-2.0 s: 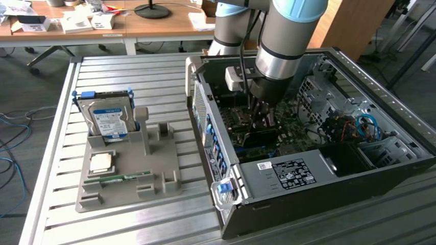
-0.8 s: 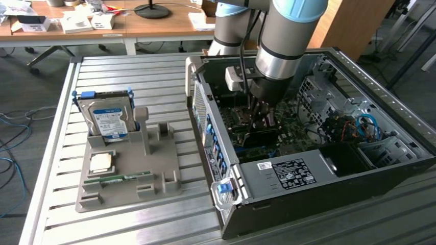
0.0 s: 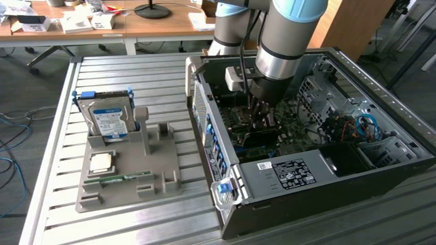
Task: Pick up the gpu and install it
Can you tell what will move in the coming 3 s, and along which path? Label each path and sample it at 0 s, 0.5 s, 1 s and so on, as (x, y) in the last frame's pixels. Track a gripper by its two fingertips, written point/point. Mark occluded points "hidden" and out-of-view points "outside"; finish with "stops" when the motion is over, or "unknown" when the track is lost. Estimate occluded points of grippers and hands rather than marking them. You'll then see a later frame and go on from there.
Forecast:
gripper: (253, 129)/(253, 129) (253, 127)/(254, 127) (254, 125)/(254, 125) (256, 119)/(256, 119) (257, 116)/(257, 117) (258, 114)/(258, 114) (258, 112)/(258, 112)

